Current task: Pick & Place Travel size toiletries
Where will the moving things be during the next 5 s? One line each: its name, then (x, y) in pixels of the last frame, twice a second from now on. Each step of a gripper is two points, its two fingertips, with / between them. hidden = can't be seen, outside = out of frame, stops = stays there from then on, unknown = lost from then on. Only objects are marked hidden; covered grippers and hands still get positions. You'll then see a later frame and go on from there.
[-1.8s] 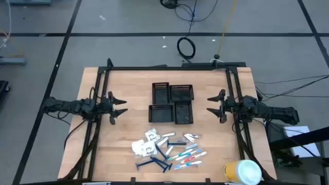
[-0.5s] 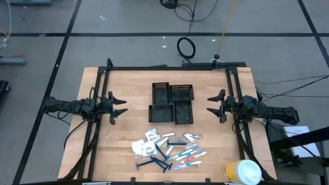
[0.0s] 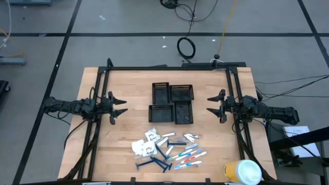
robot's right gripper: (206, 109)/(206, 101) (206, 109)/(206, 101) (206, 109)/(206, 100) (206, 109)/(206, 100) (208, 107)/(207, 100) (209, 99)/(209, 94) (210, 111)/(207, 103) (199, 135)/(198, 126) (196, 140)/(196, 132) (196, 139)/(196, 133) (195, 136)/(196, 135)

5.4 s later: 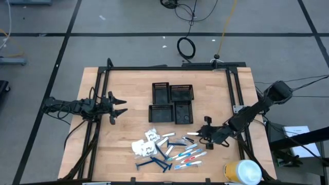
silver nail clipper: (193, 134) (191, 132) (187, 126) (183, 115) (182, 101) (182, 92) (182, 94) stops
robot's left gripper: (127, 102)/(128, 109) (127, 102)/(128, 109) (127, 102)/(128, 109) (127, 99)/(128, 106) (127, 93)/(130, 99) (127, 88)/(130, 94) (127, 89)/(130, 94) (129, 93)/(132, 99) (127, 96)/(130, 102) (129, 98)/(132, 104) (129, 98)/(132, 104)
robot's right gripper: (195, 135)/(195, 133) (195, 135)/(194, 133) (190, 128)/(190, 126) (185, 116)/(185, 114) (183, 101)/(184, 99) (183, 91)/(183, 90) (182, 92)/(183, 90) (182, 94)/(184, 89) (184, 124)/(185, 117) (192, 146)/(191, 140) (197, 148)/(197, 142)

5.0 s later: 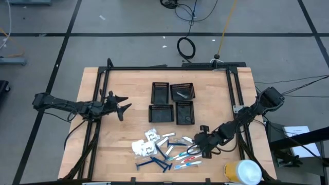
silver nail clipper: (191, 146) (192, 145) (191, 141) (186, 131) (181, 117) (179, 98) (183, 89) (183, 88) (183, 90) stops
robot's right gripper: (197, 148)/(197, 142) (198, 145)/(198, 143) (195, 144)/(195, 143) (186, 132)/(186, 130) (180, 119)/(181, 118) (181, 98)/(181, 97) (185, 87)/(186, 86) (184, 90)/(184, 88) (182, 92)/(184, 88) (182, 106)/(183, 101) (189, 136)/(190, 131)

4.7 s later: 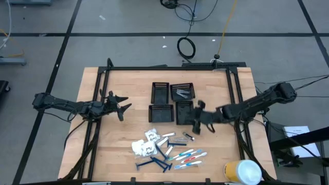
silver nail clipper: (189, 137) (189, 137) (188, 137) (187, 137) (187, 138) (188, 138) (187, 136) (179, 123) (176, 108) (180, 93) (183, 90)
robot's right gripper: (185, 120)/(186, 114) (190, 140)/(191, 135) (190, 140)/(190, 135) (191, 139)/(192, 137) (192, 139)/(192, 137) (192, 141)/(192, 139) (191, 139)/(191, 137) (183, 124)/(183, 121) (179, 109)/(179, 107) (182, 93)/(183, 91) (187, 91)/(187, 89)

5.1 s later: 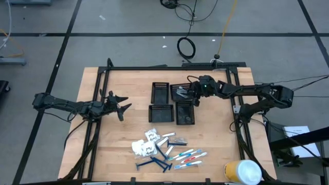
silver nail clipper: (184, 90) (184, 89) (181, 98) stops
robot's right gripper: (187, 91)/(187, 89) (186, 91)/(187, 89) (185, 91)/(187, 87) (178, 104)/(178, 98) (177, 125)/(177, 118) (180, 145)/(180, 139) (182, 146)/(182, 140) (181, 143)/(180, 138) (181, 143)/(180, 137) (183, 142)/(183, 137) (184, 145)/(184, 140)

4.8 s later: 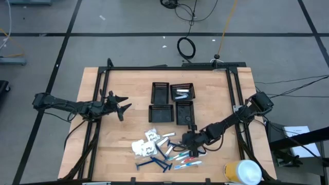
silver nail clipper: (184, 141) (184, 140) (183, 140) (182, 140) (182, 140) (182, 140) (182, 138) (178, 126) (177, 101) (180, 91) (182, 93)
robot's right gripper: (184, 146)/(184, 141) (183, 142)/(184, 136) (183, 144)/(183, 138) (183, 143)/(184, 138) (184, 142)/(184, 140) (182, 142)/(182, 141) (181, 140)/(181, 139) (179, 127)/(179, 126) (179, 100)/(179, 99) (183, 90)/(183, 89) (182, 91)/(184, 88)

